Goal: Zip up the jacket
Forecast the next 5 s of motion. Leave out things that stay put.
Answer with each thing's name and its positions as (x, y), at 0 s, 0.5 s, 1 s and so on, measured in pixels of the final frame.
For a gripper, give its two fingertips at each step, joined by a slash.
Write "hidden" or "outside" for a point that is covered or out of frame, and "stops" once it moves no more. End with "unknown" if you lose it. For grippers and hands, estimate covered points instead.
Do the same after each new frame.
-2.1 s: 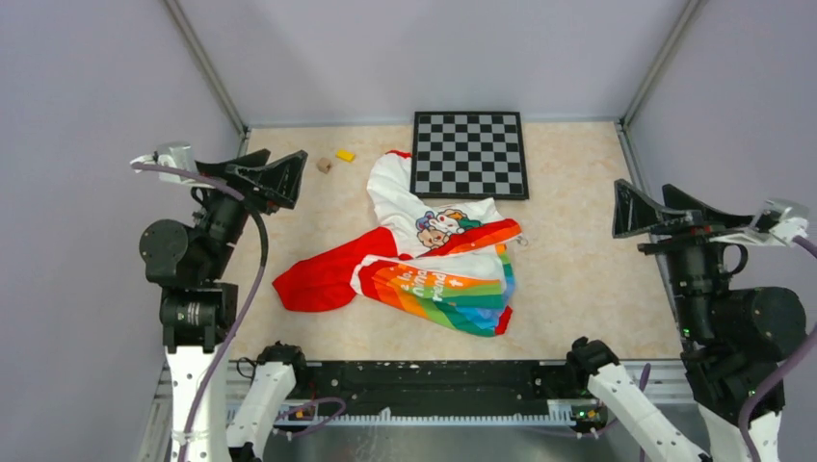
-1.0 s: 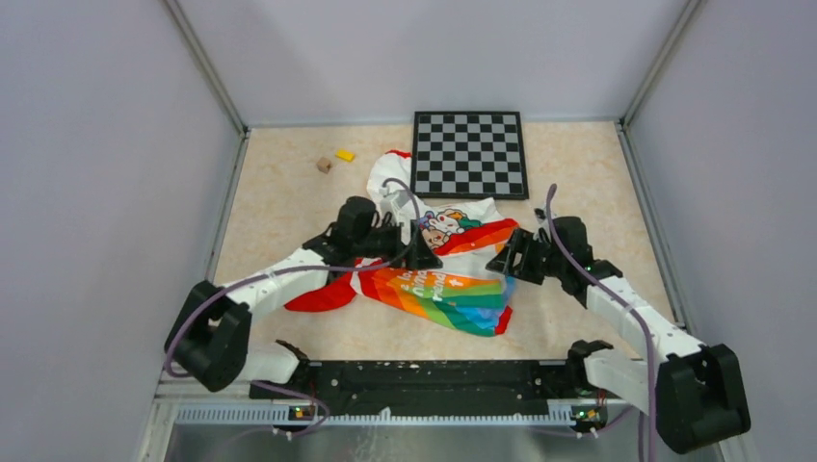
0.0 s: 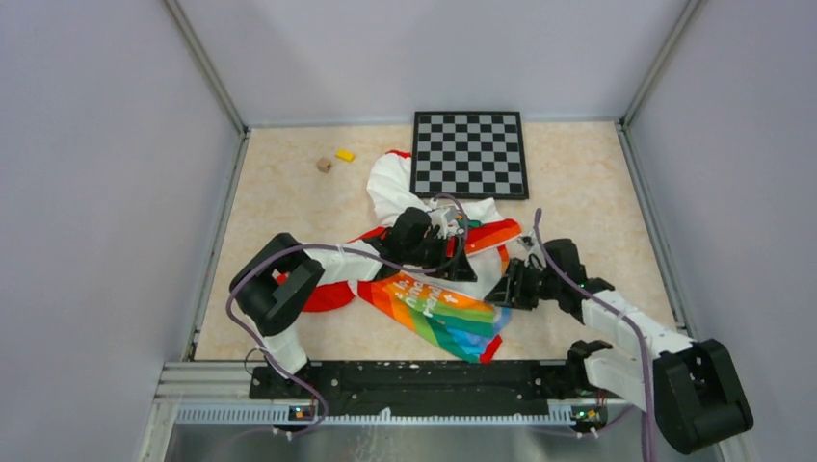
robot's left gripper: (458, 275)/(476, 278) (465, 251)/(486, 258) (458, 269)/(478, 275) (458, 269)/(478, 275) (457, 269)/(478, 275) (448, 247)/(472, 252) (452, 255)/(474, 260) (452, 260)/(475, 266) (448, 272)/(470, 277) (449, 273)/(471, 279) (450, 246)/(461, 255)
robot's right gripper: (486, 299)/(493, 302) (510, 237)/(525, 243) (509, 226)/(514, 228) (512, 235)/(512, 235) (513, 257)/(513, 257) (492, 238)/(492, 238) (516, 265)/(516, 265) (518, 255)/(529, 258) (485, 308)/(493, 312) (478, 301)/(478, 301) (469, 279)/(469, 279)

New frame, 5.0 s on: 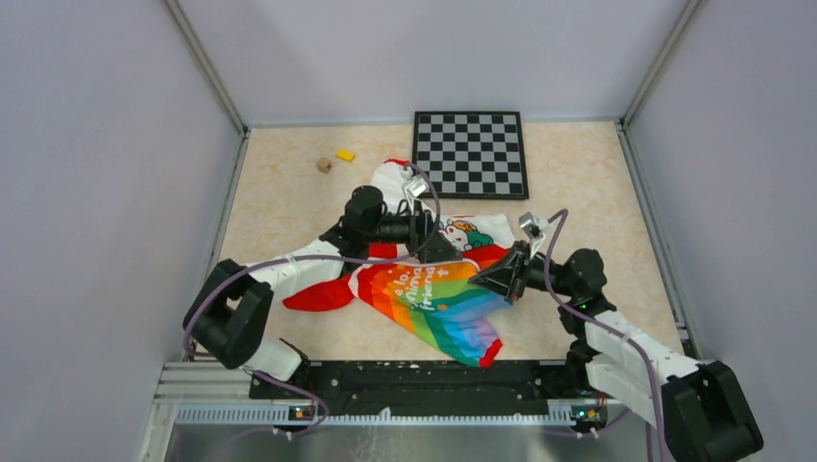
robot's left gripper: (452, 246)/(462, 255) (464, 277)/(460, 287) (460, 280)/(459, 283) (464, 285)/(464, 285) (465, 284)/(465, 284) (469, 275)/(469, 280) (475, 275)/(476, 278) (479, 274)/(479, 276) (479, 277)/(479, 277) (475, 282)/(475, 282) (475, 288)/(475, 288)
robot's right gripper: (468, 279)/(468, 279) (469, 284)/(469, 284) (472, 289)/(472, 289) (469, 288)/(471, 288) (472, 278)/(472, 278) (478, 271)/(478, 271) (478, 270)/(478, 270) (479, 271)/(479, 271) (479, 269)/(480, 270) (520, 246)/(530, 254) (521, 247)/(529, 253)

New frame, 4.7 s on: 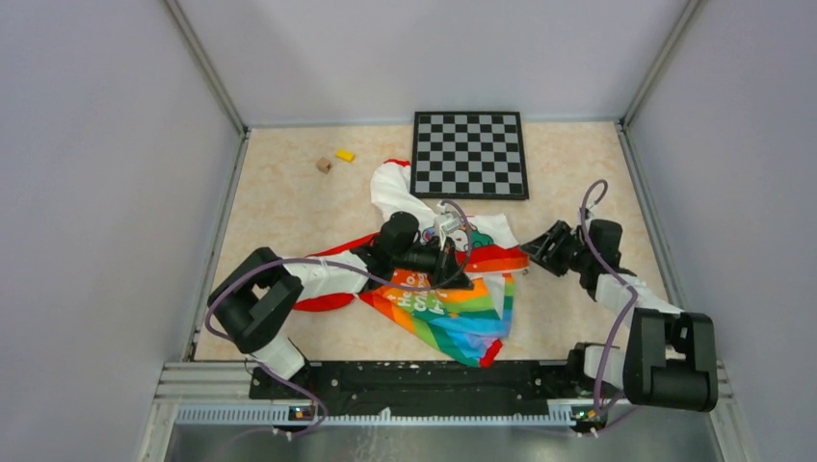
robot's left gripper: (473, 286)/(473, 286) (476, 288)/(476, 288) (477, 287)/(477, 287) (478, 286)/(478, 286) (477, 288)/(477, 288) (484, 290)/(484, 290) (485, 290)/(485, 290) (484, 292)/(484, 292) (483, 293)/(483, 293) (478, 295)/(478, 295) (460, 303)/(460, 303)
robot's right gripper: (521, 248)/(530, 255) (518, 251)/(527, 257) (520, 253)/(520, 253) (509, 257)/(509, 257) (491, 255)/(491, 255) (491, 260)/(491, 260) (489, 269)/(489, 271) (488, 270)/(489, 273) (486, 280)/(487, 281) (486, 272)/(486, 272) (481, 273)/(481, 273)

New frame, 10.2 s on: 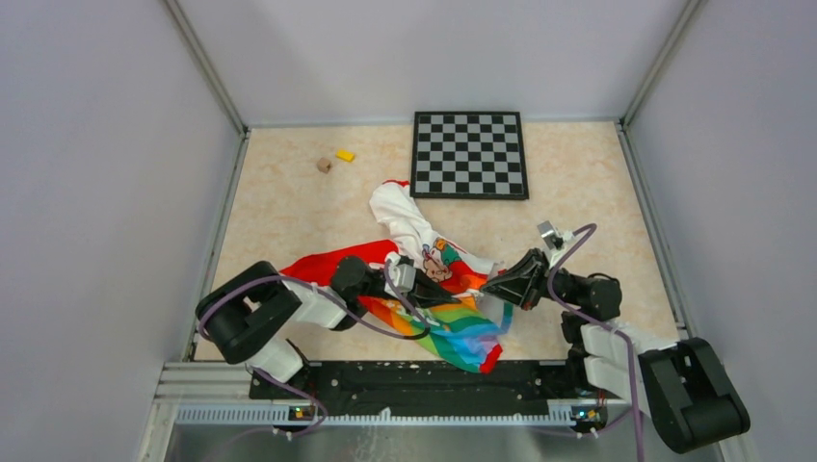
robot's left gripper: (462, 301)/(462, 301) (462, 305)/(462, 305) (464, 304)/(464, 304) (467, 301)/(467, 301) (470, 295)/(470, 295) (469, 297)/(469, 297) (470, 295)/(470, 295) (466, 291)/(466, 291) (463, 292)/(463, 292) (469, 288)/(469, 289) (471, 278)/(479, 288)
robot's right gripper: (480, 285)/(480, 285) (479, 285)/(479, 285) (479, 285)/(479, 285) (479, 284)/(479, 284) (479, 283)/(479, 283) (477, 283)/(477, 283) (477, 283)/(477, 283) (478, 283)/(478, 283) (486, 252)/(486, 252) (486, 260)/(486, 260) (503, 261)/(503, 261)

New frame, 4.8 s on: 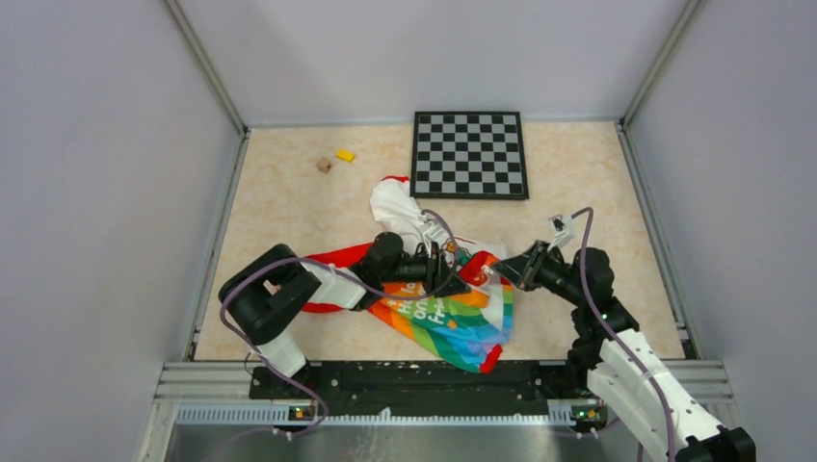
robot's left gripper: (467, 284)/(471, 289) (492, 261)/(500, 277) (488, 283)/(494, 294) (488, 281)/(494, 290) (494, 284)/(497, 289) (493, 293)/(496, 297) (492, 295)/(494, 300) (487, 297)/(489, 301) (492, 302)/(493, 303) (486, 304)/(489, 311) (492, 300)/(494, 304)
robot's right gripper: (493, 263)/(493, 263) (515, 247)/(515, 247) (522, 248)/(522, 248) (521, 250)/(521, 250) (520, 250)/(520, 250) stops

